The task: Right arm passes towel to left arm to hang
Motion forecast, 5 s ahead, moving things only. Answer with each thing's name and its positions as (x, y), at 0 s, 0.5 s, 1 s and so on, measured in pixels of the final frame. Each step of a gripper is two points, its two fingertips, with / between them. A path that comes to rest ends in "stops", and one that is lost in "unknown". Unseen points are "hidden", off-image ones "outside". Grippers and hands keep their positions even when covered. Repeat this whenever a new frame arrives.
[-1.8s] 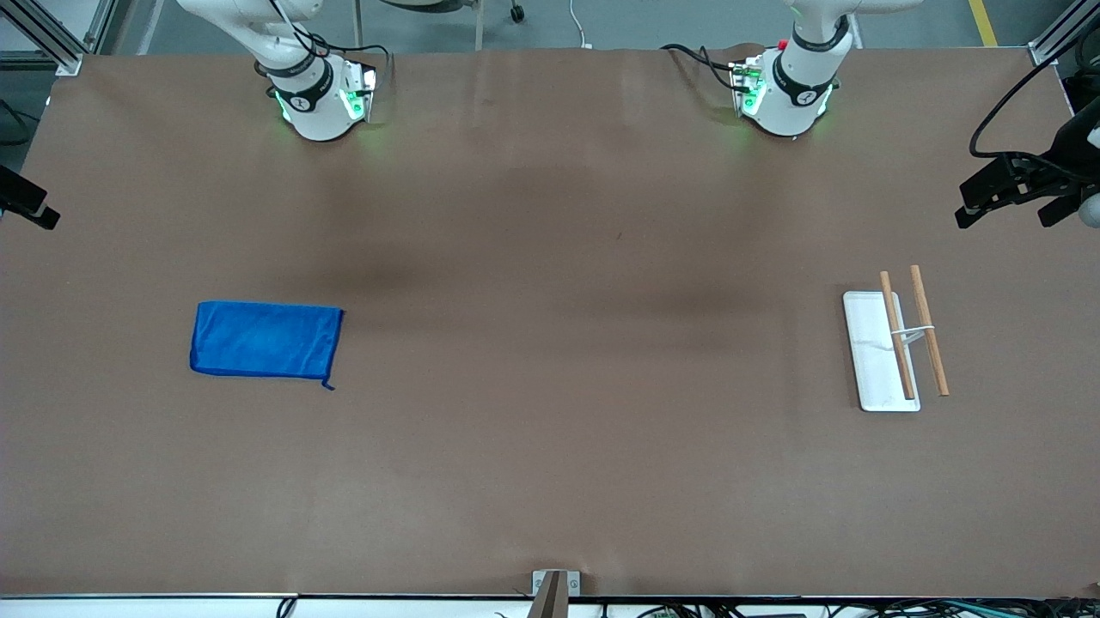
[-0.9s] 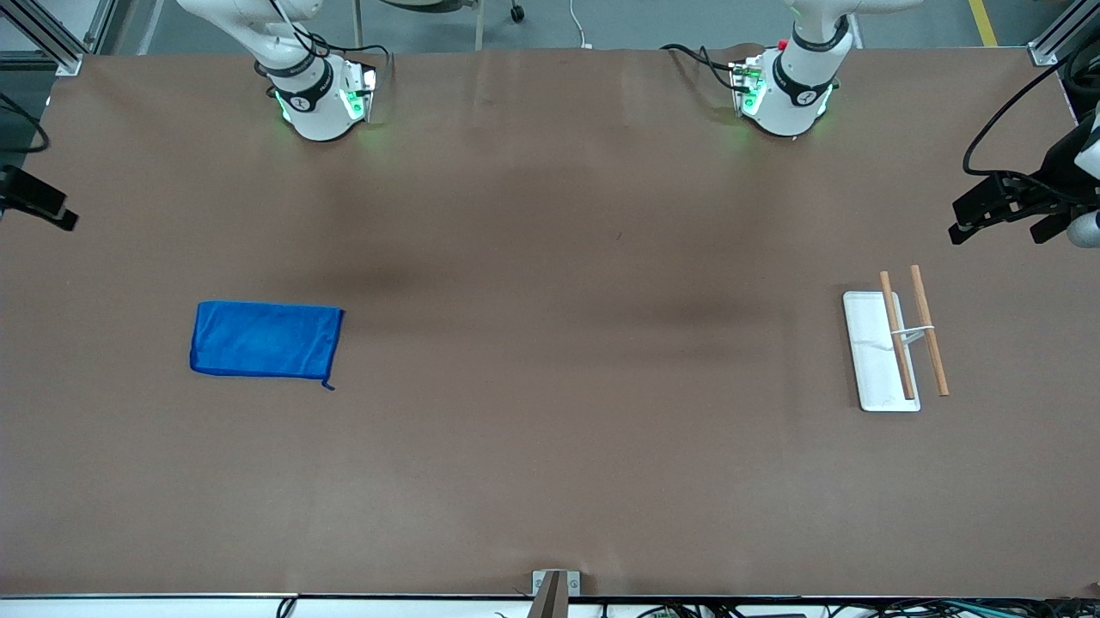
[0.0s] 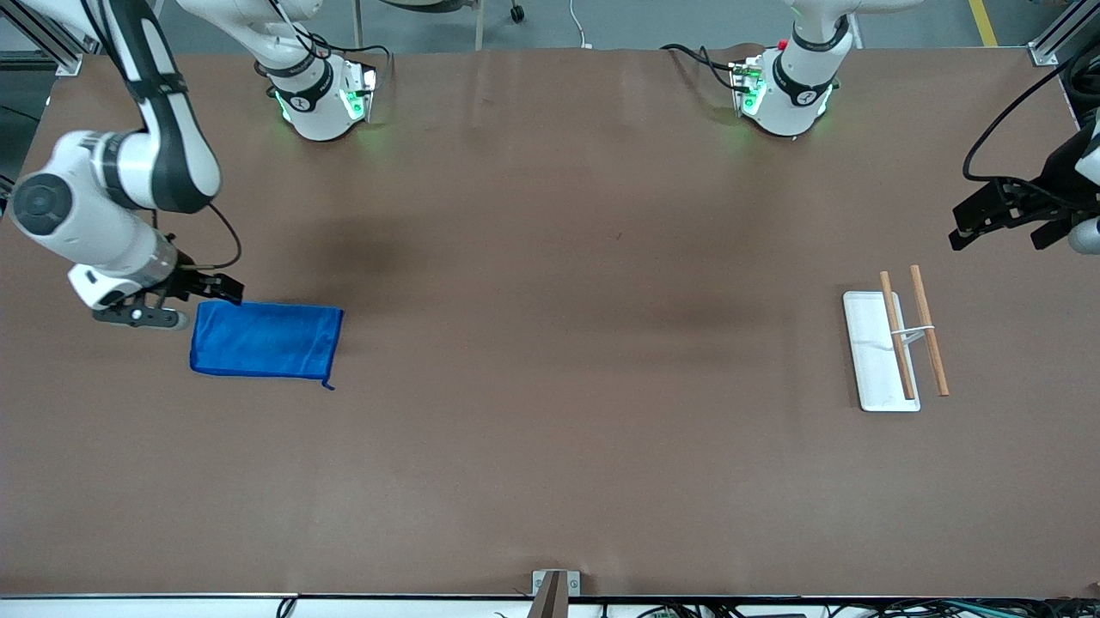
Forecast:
blue towel: (266, 340) (266, 340) (266, 340) (266, 341) (266, 342) (267, 329) (289, 314) (369, 293) (450, 273) (512, 252) (560, 231)
robot's left gripper: (956, 244)/(1031, 243) (958, 258)/(1033, 257) (959, 243)/(1033, 243) (953, 246)/(1027, 247) (938, 246)/(1011, 248) (936, 246)/(1009, 248) (933, 246)/(1005, 248) (919, 244)/(990, 248) (834, 217)/(885, 235) (765, 186)/(786, 212) (753, 174)/(744, 200)
robot's right gripper: (187, 297)/(235, 301) (225, 315)/(269, 318) (236, 325)/(278, 328) (239, 330)/(281, 332) (250, 336)/(272, 337) (258, 332)/(265, 332) (239, 305)/(247, 305) (327, 286)/(334, 284) (427, 272)/(432, 270) (531, 224)/(533, 221) (586, 199)/(586, 197)

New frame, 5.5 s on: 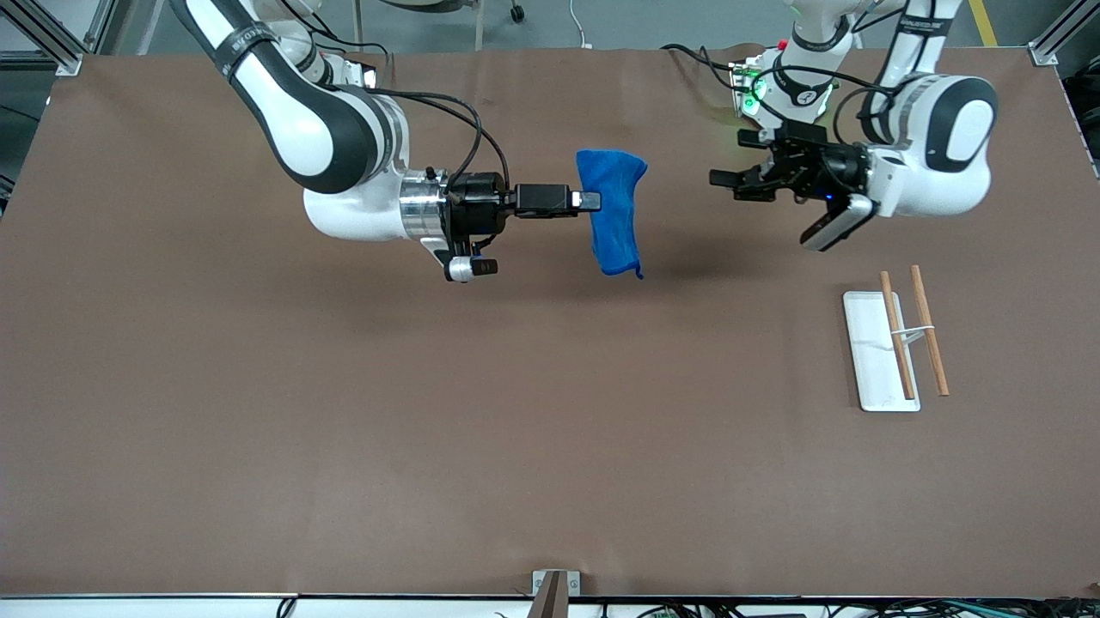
blue towel: (612, 208) (617, 203) (622, 197) (626, 194) (629, 196) (632, 204) (627, 228) (716, 251) (805, 273) (876, 307) (921, 328)
robot's left gripper: (738, 140)/(712, 176) (695, 145)/(671, 177) (660, 163)/(640, 189) (657, 183)/(638, 207) (642, 198)/(635, 206) (646, 215)/(646, 215) (652, 218)/(652, 219) (707, 229)/(707, 230) (850, 239)/(851, 240) (951, 268)/(952, 269) (974, 301)/(975, 302)
robot's right gripper: (609, 201)/(608, 199) (621, 187)/(620, 185) (621, 186)/(621, 184) (622, 186)/(621, 184) (621, 186)/(621, 184) (621, 187)/(621, 185) (600, 222)/(600, 217) (528, 275)/(538, 262) (409, 325)/(439, 316) (221, 328)/(270, 329) (91, 269)/(148, 283)

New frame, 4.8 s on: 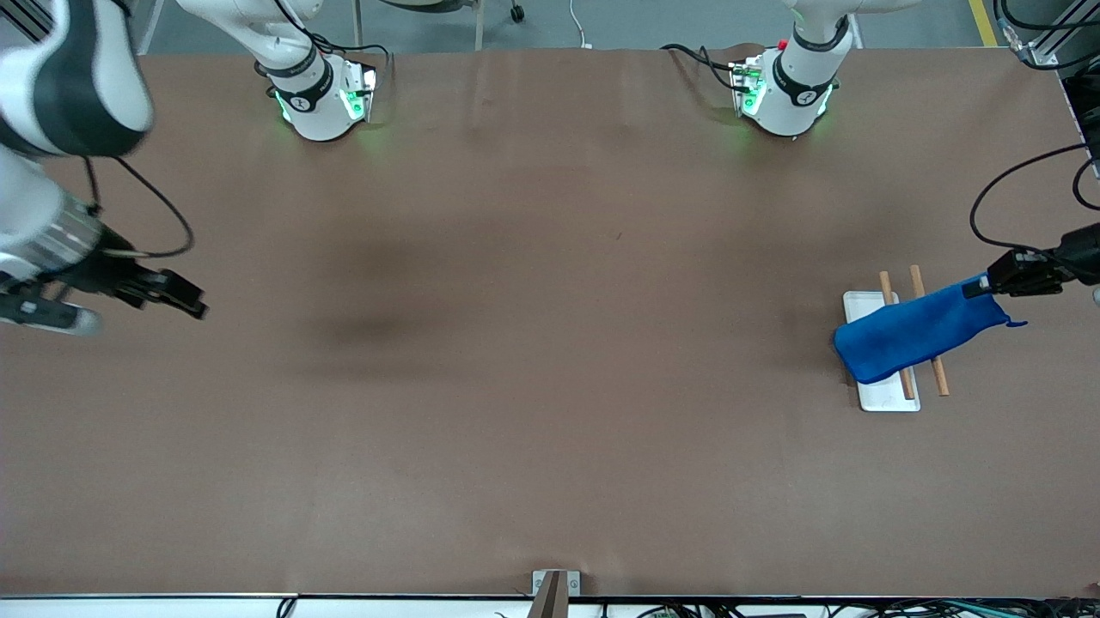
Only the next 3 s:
robot's left gripper: (965, 294)/(966, 294) (1006, 297)/(1007, 297) (1009, 300)/(1017, 302) (1034, 304)/(1068, 309) (1013, 305)/(1075, 313) (990, 268)/(1059, 274) (1014, 229)/(1096, 234)
robot's right gripper: (142, 302)/(197, 312) (22, 210)/(88, 228) outside/(51, 215) outside/(56, 227) outside/(67, 227) stops

